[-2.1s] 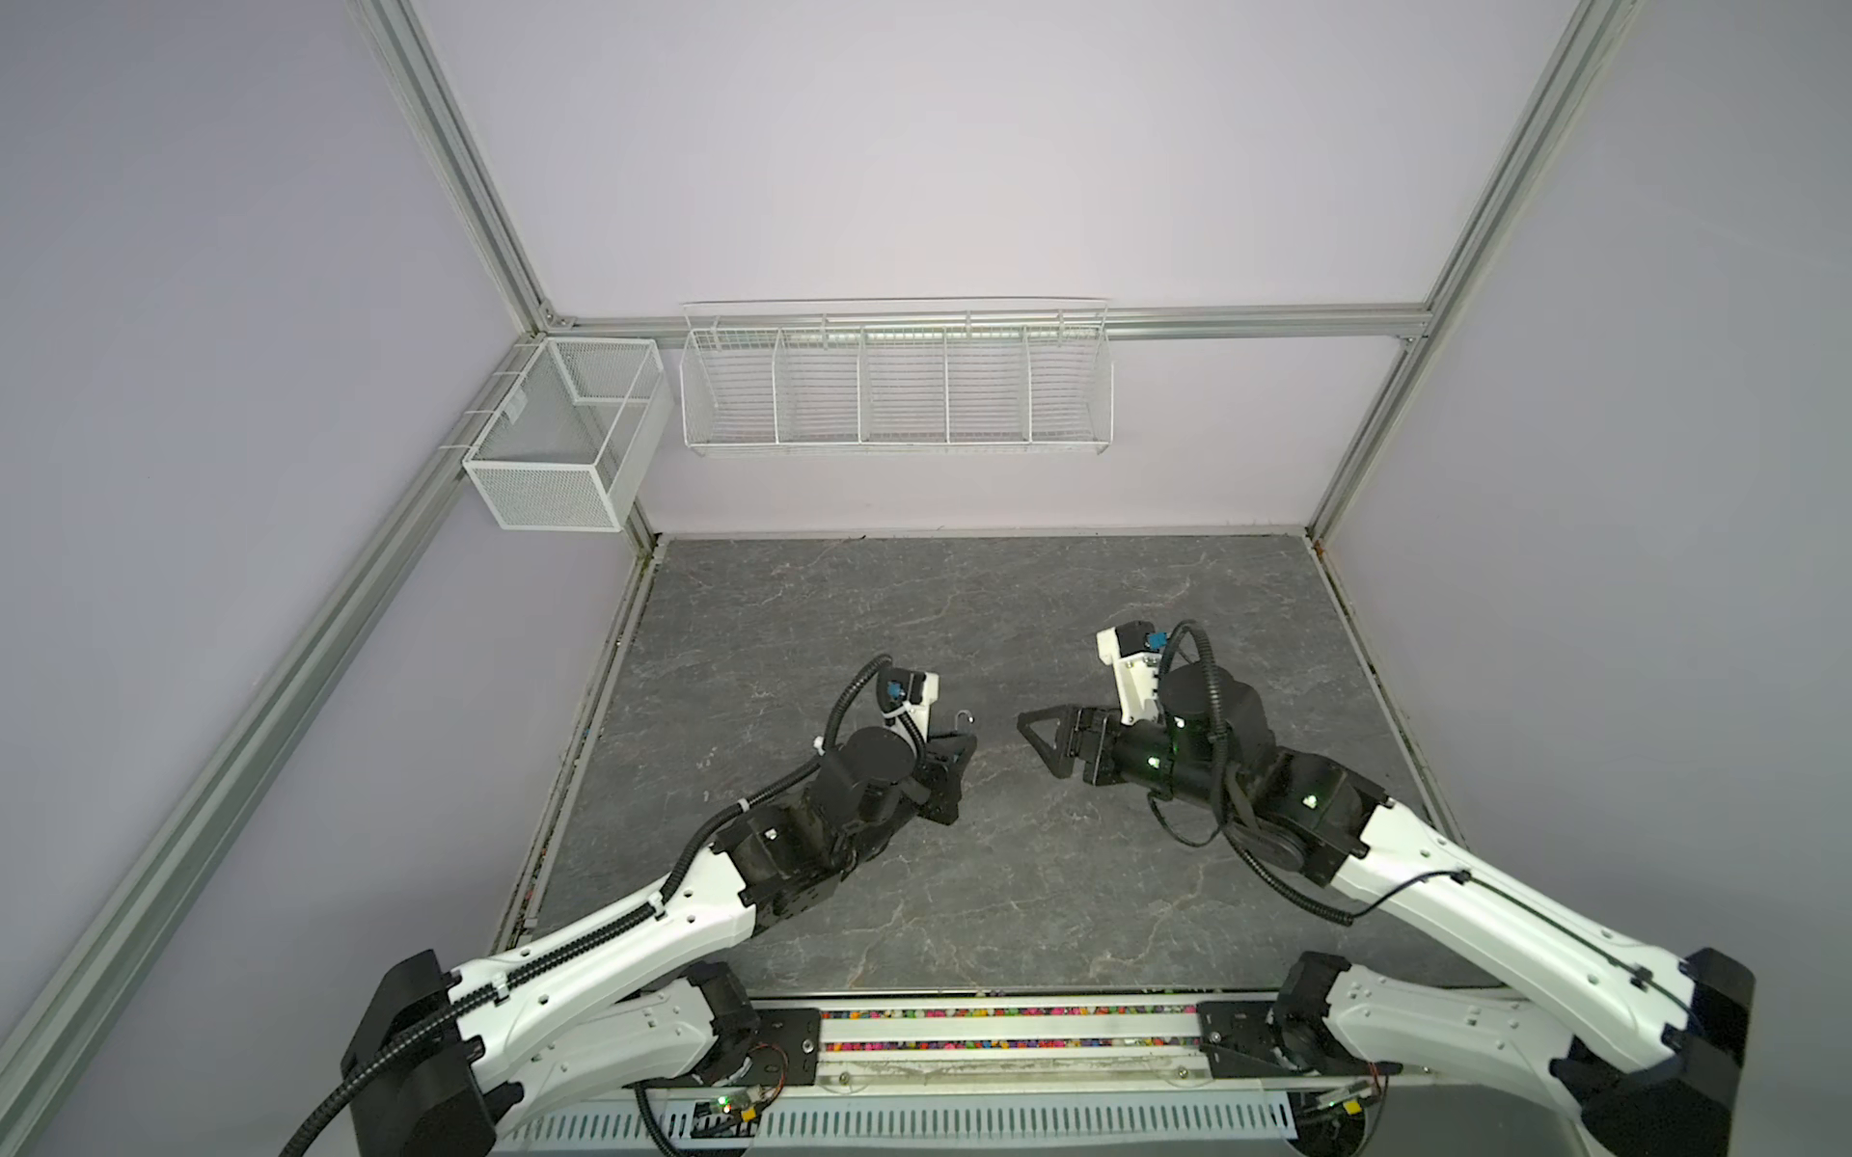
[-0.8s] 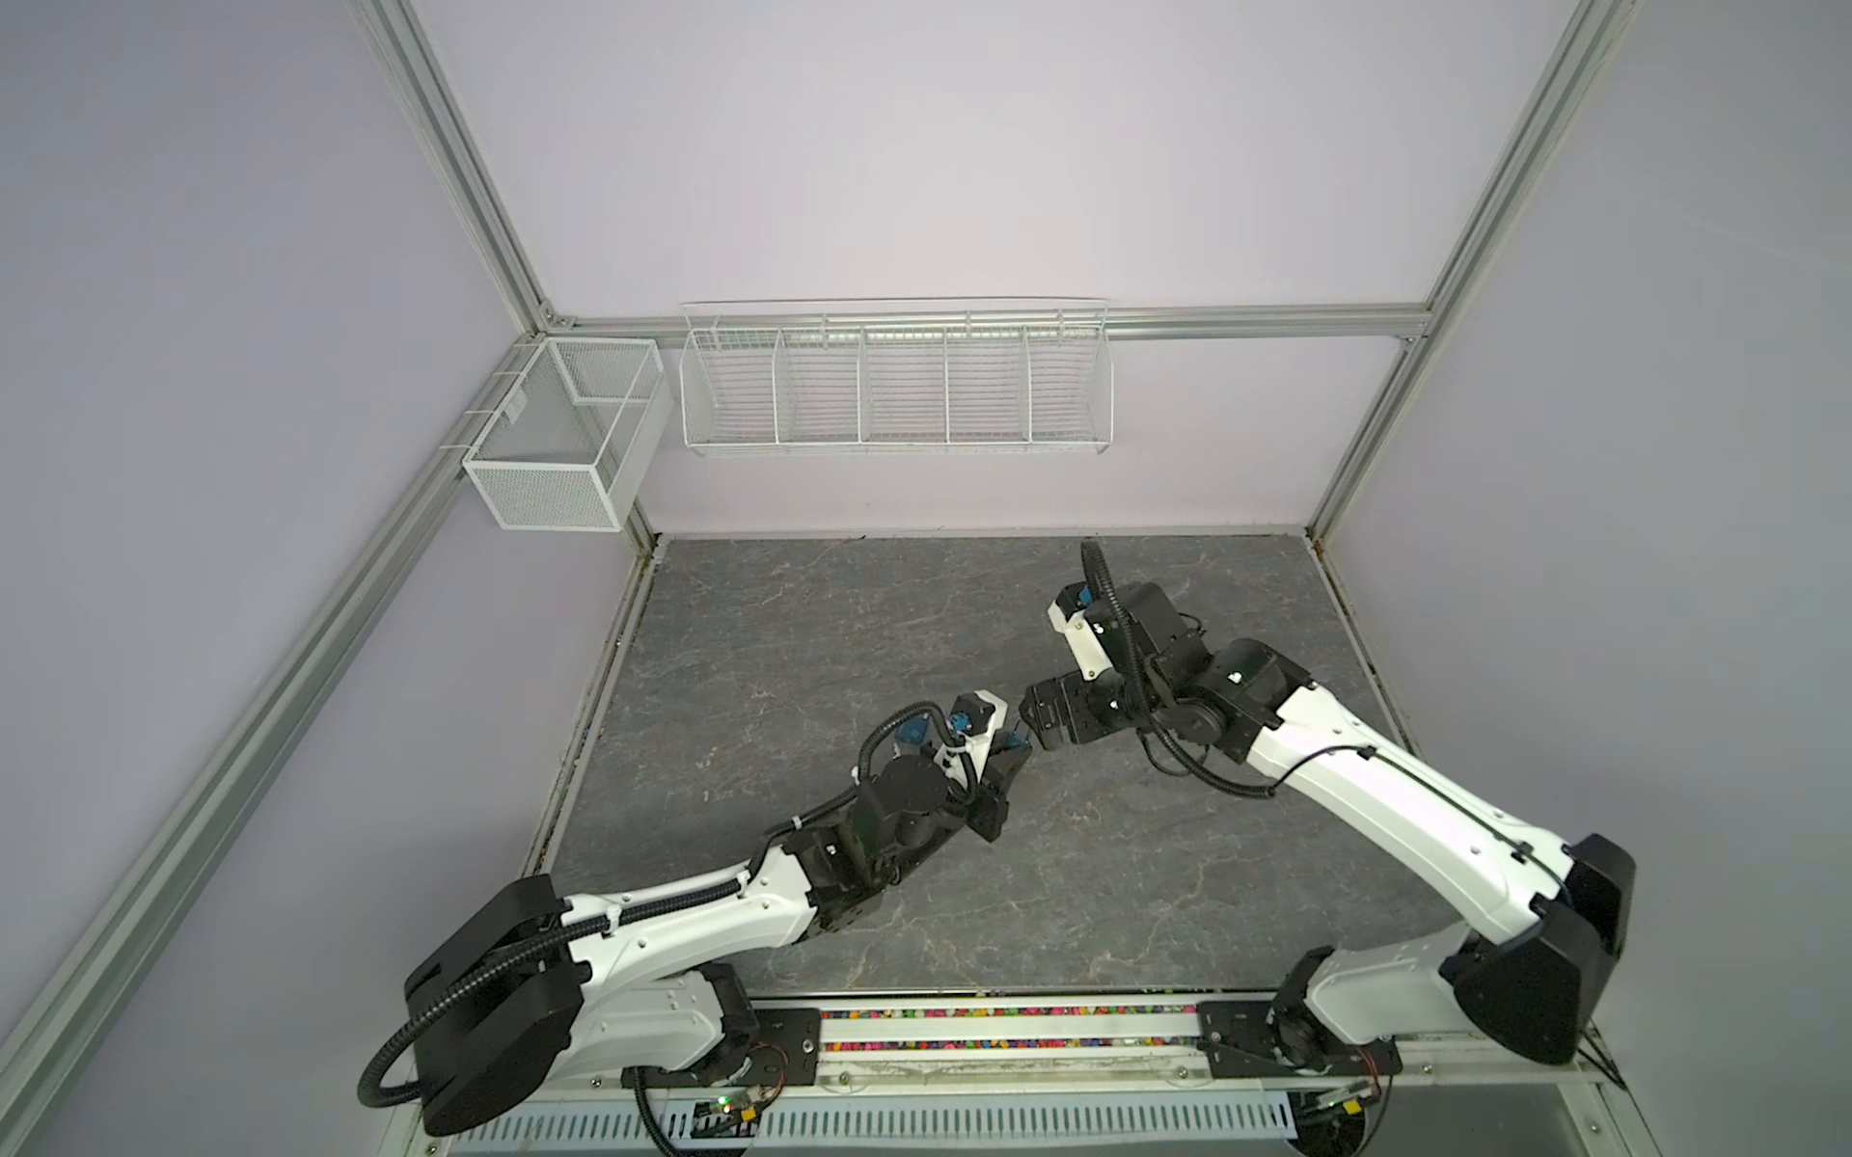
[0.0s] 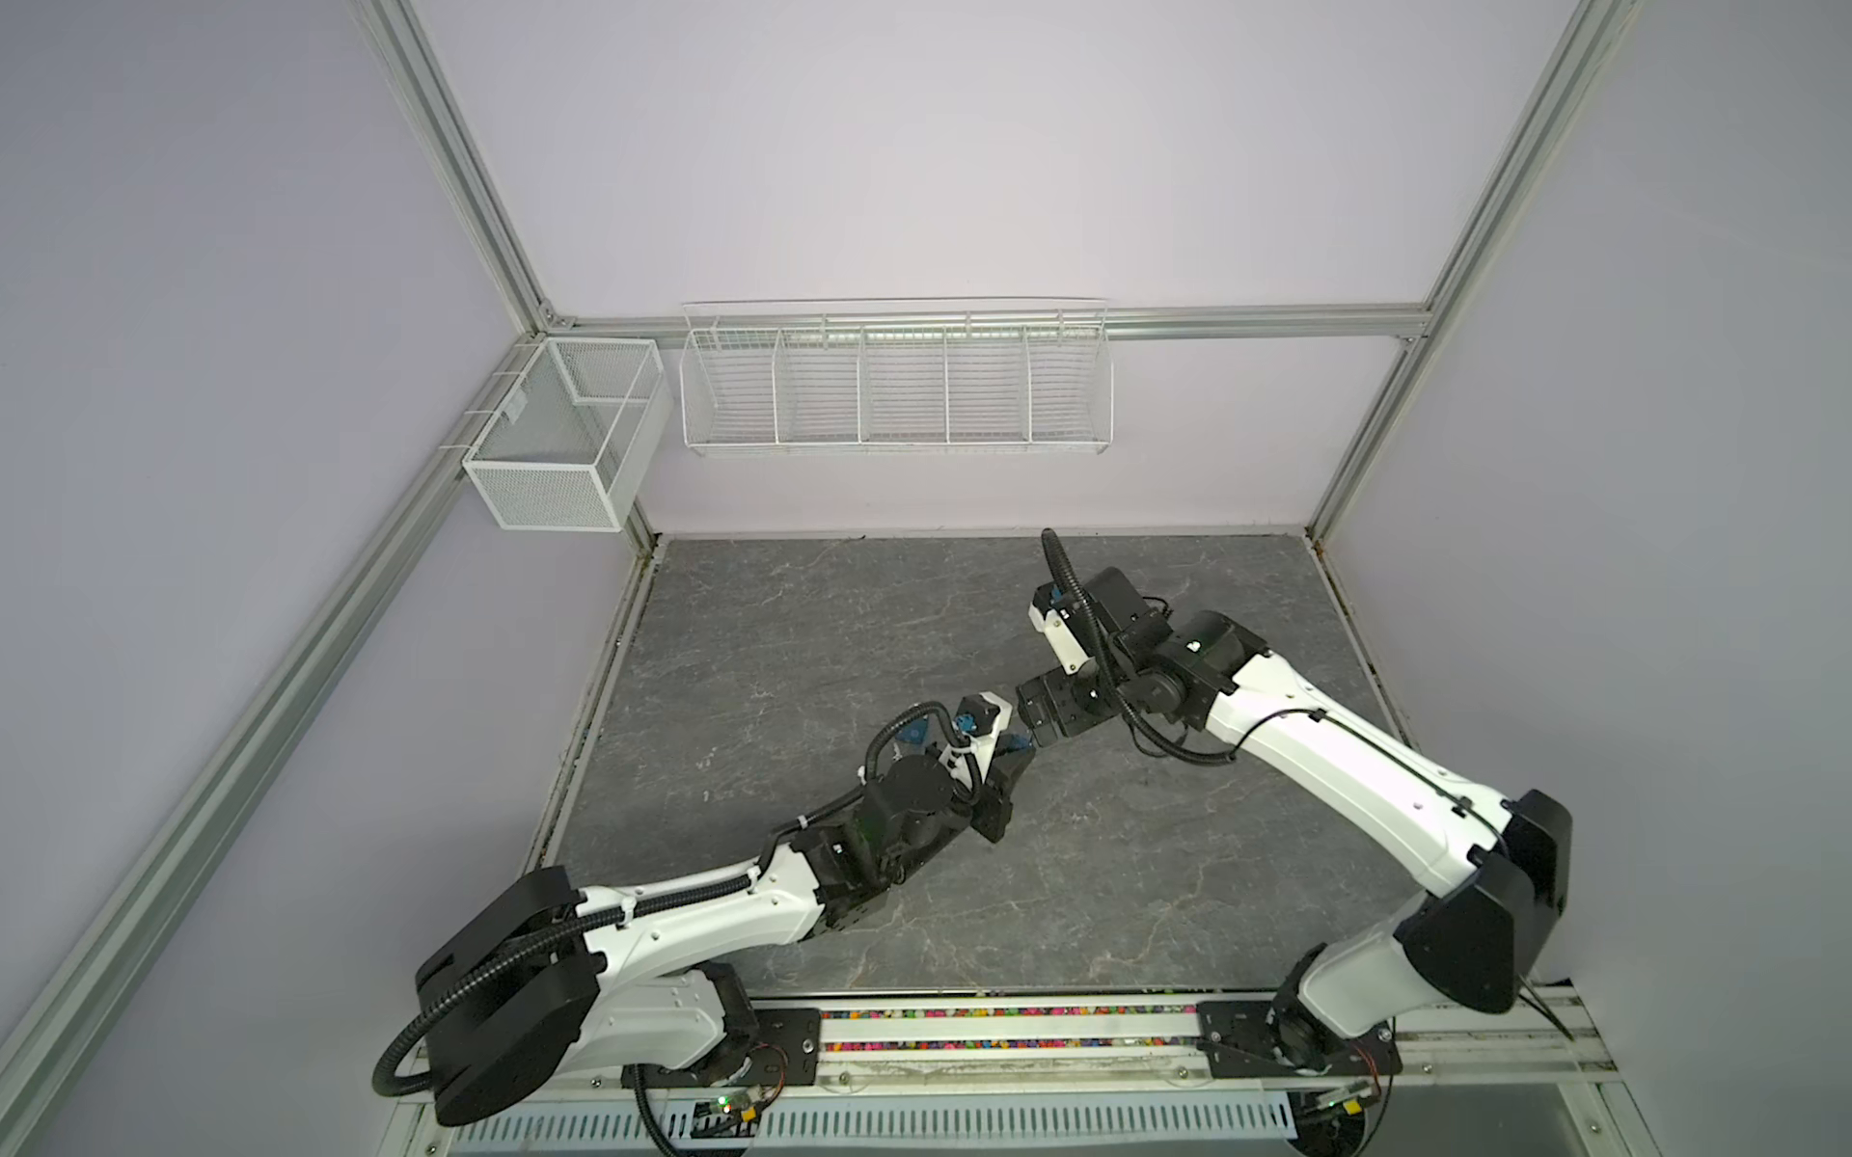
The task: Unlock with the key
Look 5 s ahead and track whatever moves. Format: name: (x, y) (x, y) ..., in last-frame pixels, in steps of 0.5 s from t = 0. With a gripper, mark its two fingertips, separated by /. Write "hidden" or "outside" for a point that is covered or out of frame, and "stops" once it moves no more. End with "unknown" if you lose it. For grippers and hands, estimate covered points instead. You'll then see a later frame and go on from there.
small blue padlock: (1022, 740) (1023, 742) (1024, 743) (1024, 740) (1036, 729) hidden hidden hidden hidden (1079, 793) (1079, 793)
robot's left gripper: (1015, 741)/(1029, 750) (1016, 741)/(1029, 750) (1016, 743)/(1030, 753) (1014, 740)/(1027, 748) (1031, 738)/(1046, 742) (1072, 768)/(1087, 769) (1078, 786)/(1093, 787) (1075, 792)/(1091, 792) (1066, 789)/(1100, 787) (976, 735)/(1010, 724) (840, 715)/(874, 700)
robot's right gripper: (1024, 713)/(1091, 680) (1032, 711)/(1097, 676) (1038, 717)/(1103, 684) (1057, 724)/(1124, 694) (1131, 704)/(1201, 696) (1185, 722)/(1256, 728) (1214, 734)/(1283, 743) (1214, 738)/(1282, 745) (1214, 736)/(1281, 742) (1187, 728)/(1253, 722) (1033, 747)/(1092, 728)

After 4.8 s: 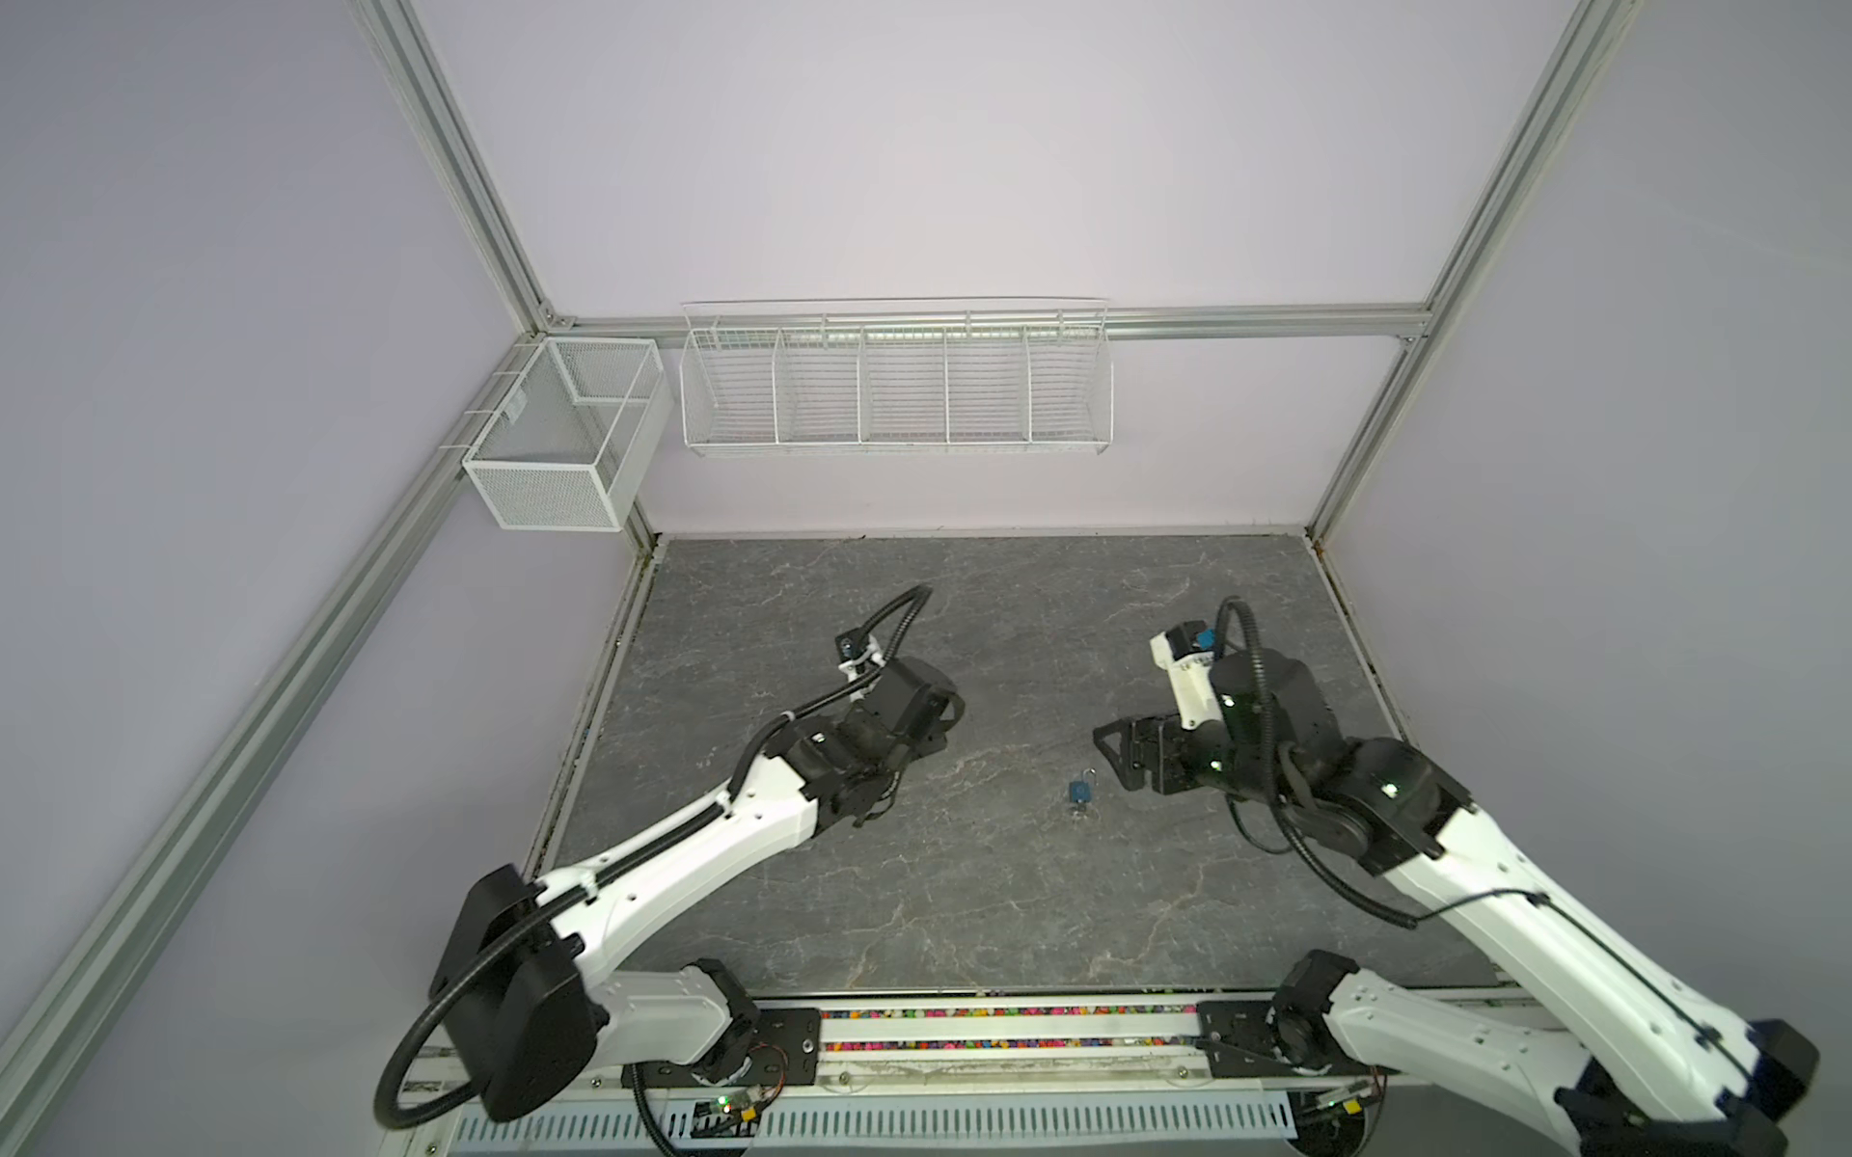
robot's left gripper: (890, 720)/(925, 707) (797, 722)/(831, 705) (761, 739)/(795, 719) (744, 757)/(777, 736) (748, 758)/(780, 736) (764, 749)/(795, 727) (768, 747)/(798, 726) (769, 748)/(801, 727) (781, 743)/(813, 723) stops
robot's right gripper: (1096, 735)/(1158, 723) (958, 759)/(1018, 738) (891, 758)/(950, 742) (873, 757)/(932, 741) (883, 762)/(941, 744) (900, 768)/(958, 749) (913, 768)/(972, 749) (892, 754)/(950, 737) (908, 755)/(967, 740) (939, 764)/(999, 750) (926, 758)/(969, 744)

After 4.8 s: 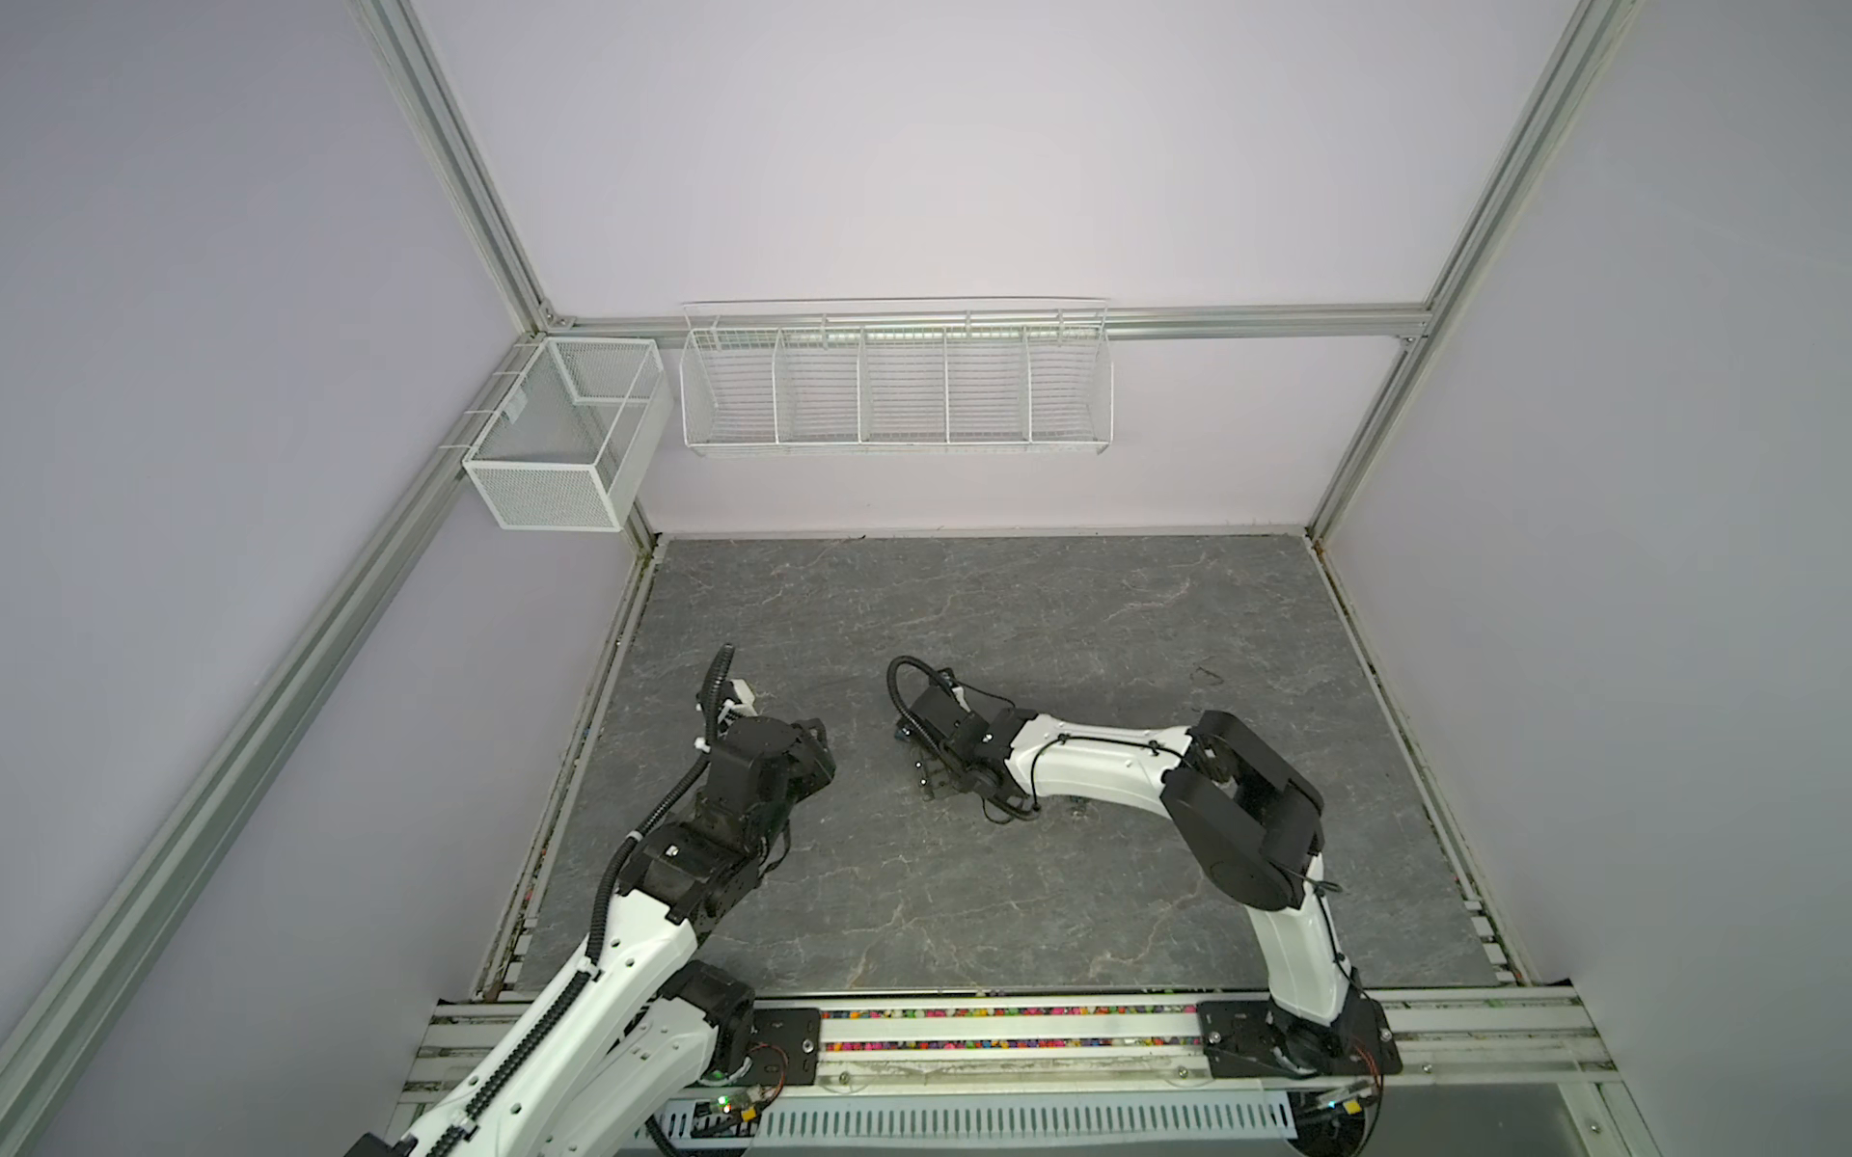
silver key: (923, 775) hidden hidden hidden hidden hidden (935, 740) (920, 740) (919, 738) (918, 736) (935, 730)
robot's left gripper: (787, 746)/(819, 726) (793, 747)/(824, 728) (800, 748)/(831, 729) (804, 747)/(835, 727) (808, 747)/(838, 727) (825, 740)/(854, 717) (860, 736)/(886, 714) (890, 729)/(912, 713) (902, 731)/(913, 722) stops
robot's right gripper: (928, 766)/(983, 749) (932, 751)/(963, 740) (935, 751)/(954, 743) (939, 747)/(950, 743) (951, 743)/(954, 742) (944, 737)/(946, 736) (940, 742)/(943, 741) (927, 745)/(930, 745) (921, 743)/(924, 743) (923, 740)/(926, 740) (939, 728)/(955, 725)

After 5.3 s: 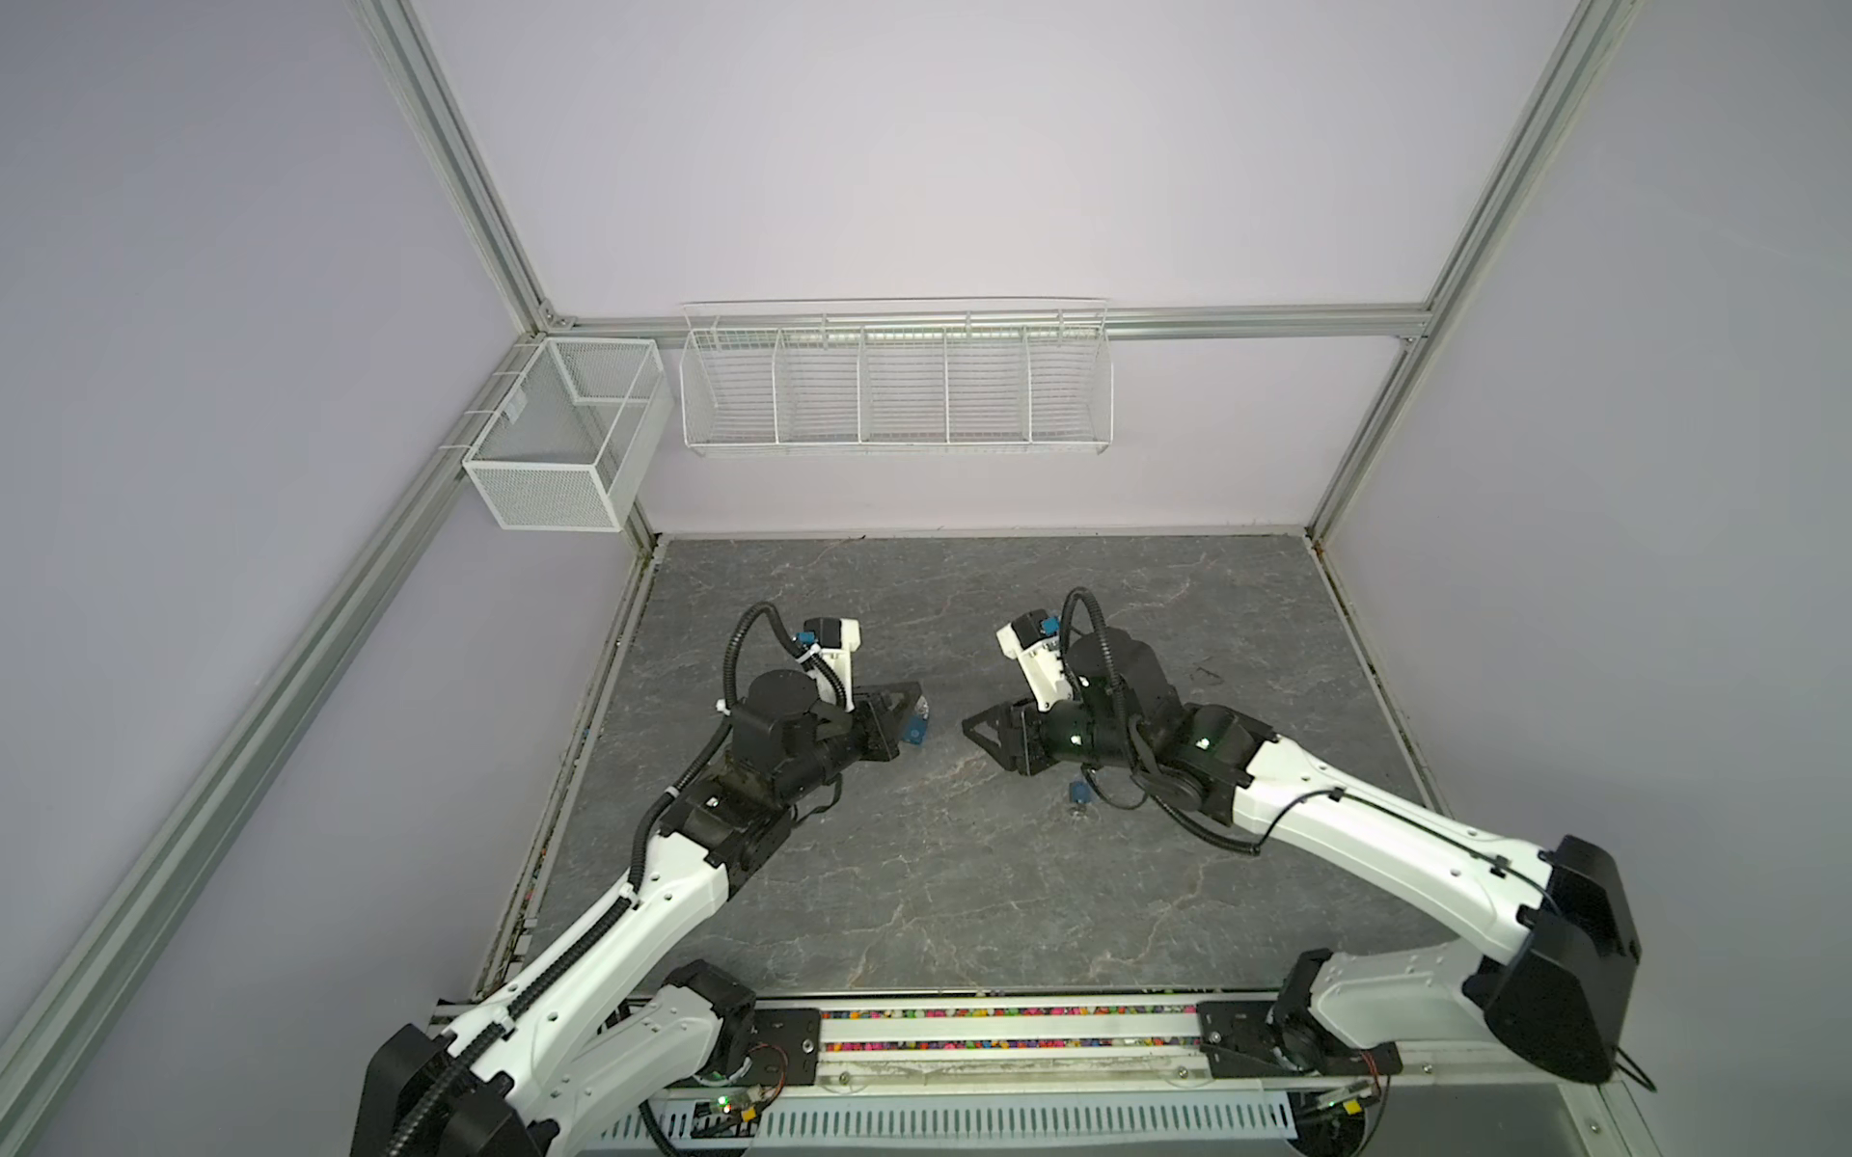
robot's left gripper: (916, 690)/(918, 690) (958, 700)/(960, 701) (963, 701)/(965, 702) (968, 696)/(969, 698) (969, 700)/(970, 701) (947, 672)/(963, 680) (960, 670)/(967, 672) (961, 678)/(963, 679) (964, 678)/(966, 679) stops
robot's right gripper: (963, 728)/(986, 719) (968, 731)/(980, 719) (961, 729)/(971, 719) (958, 726)/(963, 719) stops

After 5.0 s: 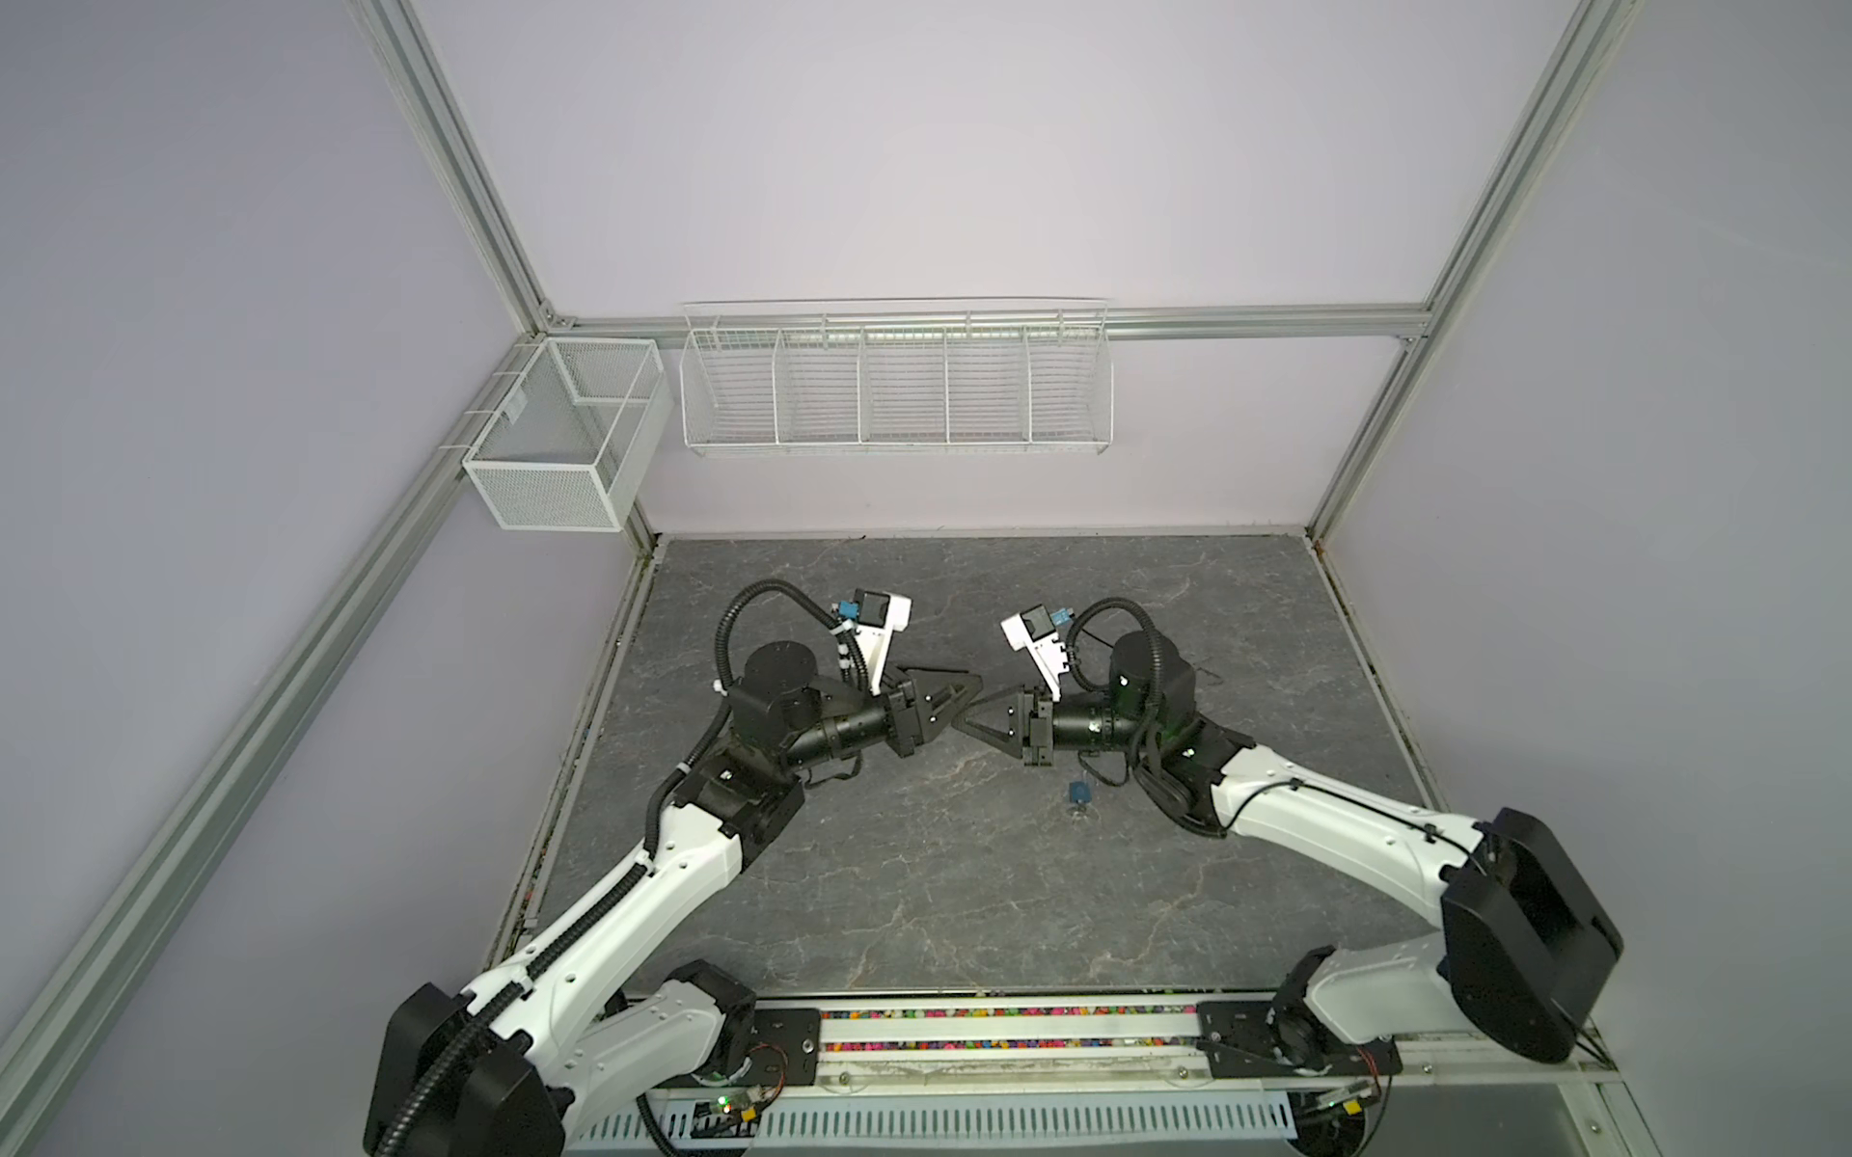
silver key: (958, 706) (968, 704) (978, 703) (978, 723) (978, 729) (978, 732) (978, 732) (978, 733) (975, 737) (972, 740) (939, 744)
robot's left gripper: (967, 677)/(979, 684) (923, 664)/(948, 671) (882, 703)/(919, 699) (888, 711)/(926, 711) (892, 727)/(934, 728) (899, 730)/(935, 731) (904, 733)/(934, 733) (909, 726)/(938, 727) (908, 728)/(932, 728) (893, 697)/(919, 692) (892, 689)/(919, 681)
robot's right gripper: (951, 719)/(951, 718) (958, 715)/(959, 715) (975, 730)/(976, 729) (976, 747)/(977, 747) (979, 754)/(981, 754) (979, 757)/(981, 756) (979, 757)/(981, 756) (980, 758)/(982, 758) (982, 753)/(984, 753) (972, 768)/(973, 768) (930, 770)/(933, 770)

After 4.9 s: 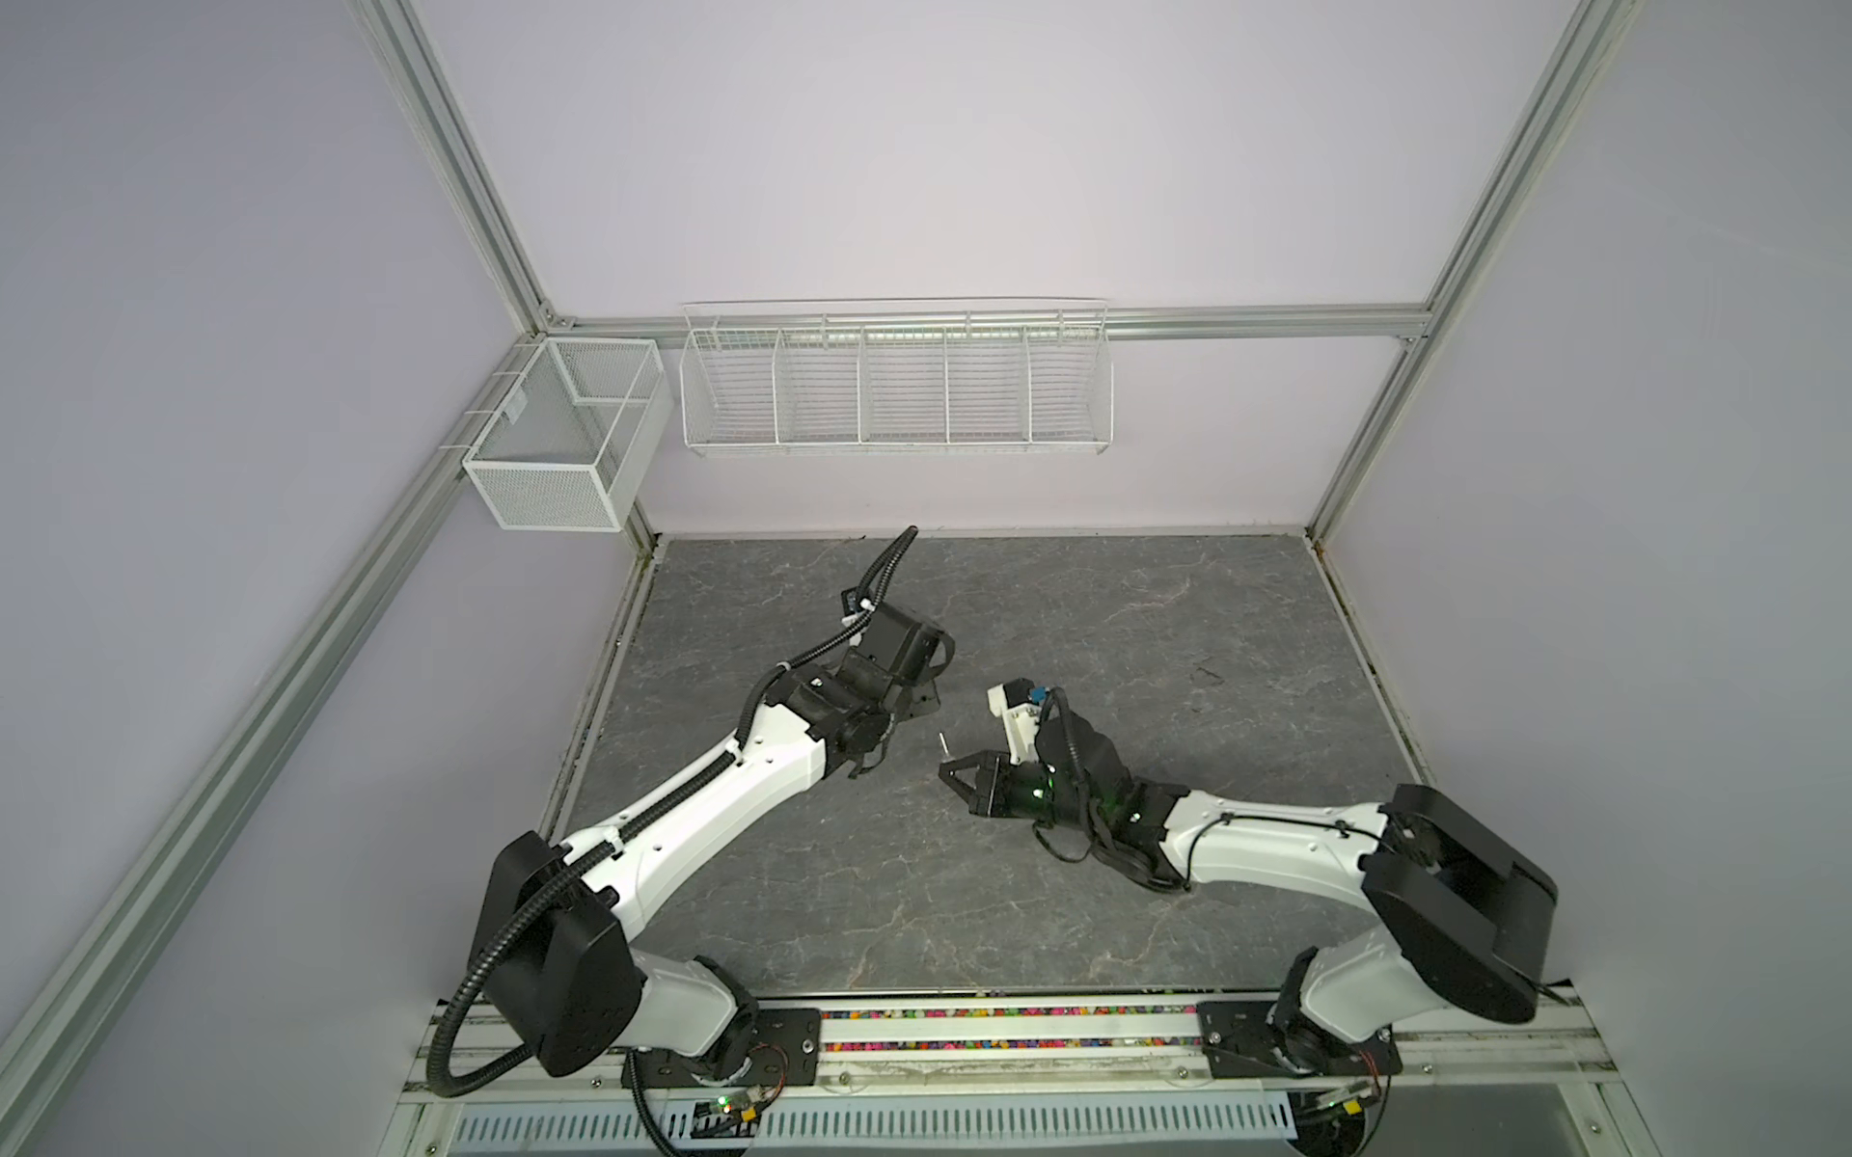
robot's right gripper: (939, 771)/(941, 771) (913, 757)/(915, 758) (904, 753)/(906, 753) (903, 749)/(904, 750) stops

